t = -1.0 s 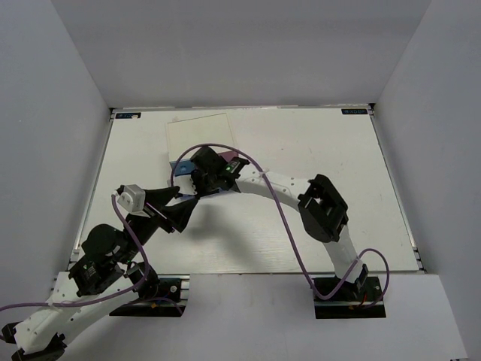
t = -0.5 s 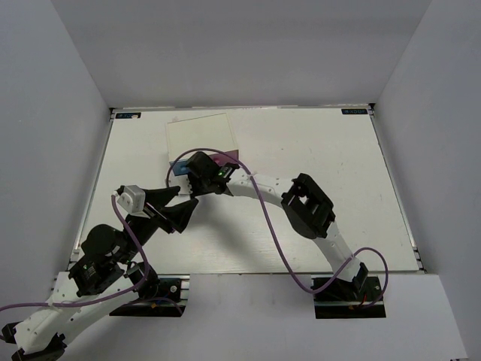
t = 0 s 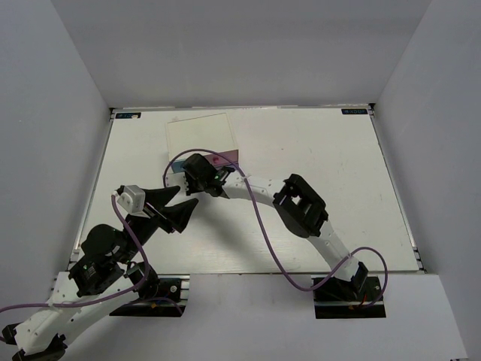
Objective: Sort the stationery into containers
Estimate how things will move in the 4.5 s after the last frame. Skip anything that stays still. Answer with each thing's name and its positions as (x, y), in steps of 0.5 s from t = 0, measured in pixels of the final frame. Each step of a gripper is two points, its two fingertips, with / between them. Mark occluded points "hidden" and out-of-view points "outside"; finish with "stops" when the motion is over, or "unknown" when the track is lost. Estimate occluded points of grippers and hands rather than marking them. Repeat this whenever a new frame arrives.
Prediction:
robot's left gripper: (180, 186)/(197, 198) (180, 186)/(197, 198) (178, 186)/(196, 200) (181, 186)/(199, 199) (186, 187)/(205, 199) (186, 187)/(205, 199) (186, 186)/(205, 199) (186, 186)/(205, 199) (185, 186)/(205, 199) (196, 186)/(219, 200)
robot's right gripper: (198, 177)/(198, 177) (202, 189)/(202, 189) (234, 179)/(234, 177) (256, 152)/(257, 150) (244, 139)/(245, 137) (238, 149)/(239, 147) (237, 152)/(237, 150) (234, 154)/(234, 152) (236, 165)/(238, 159) (254, 182)/(265, 159)

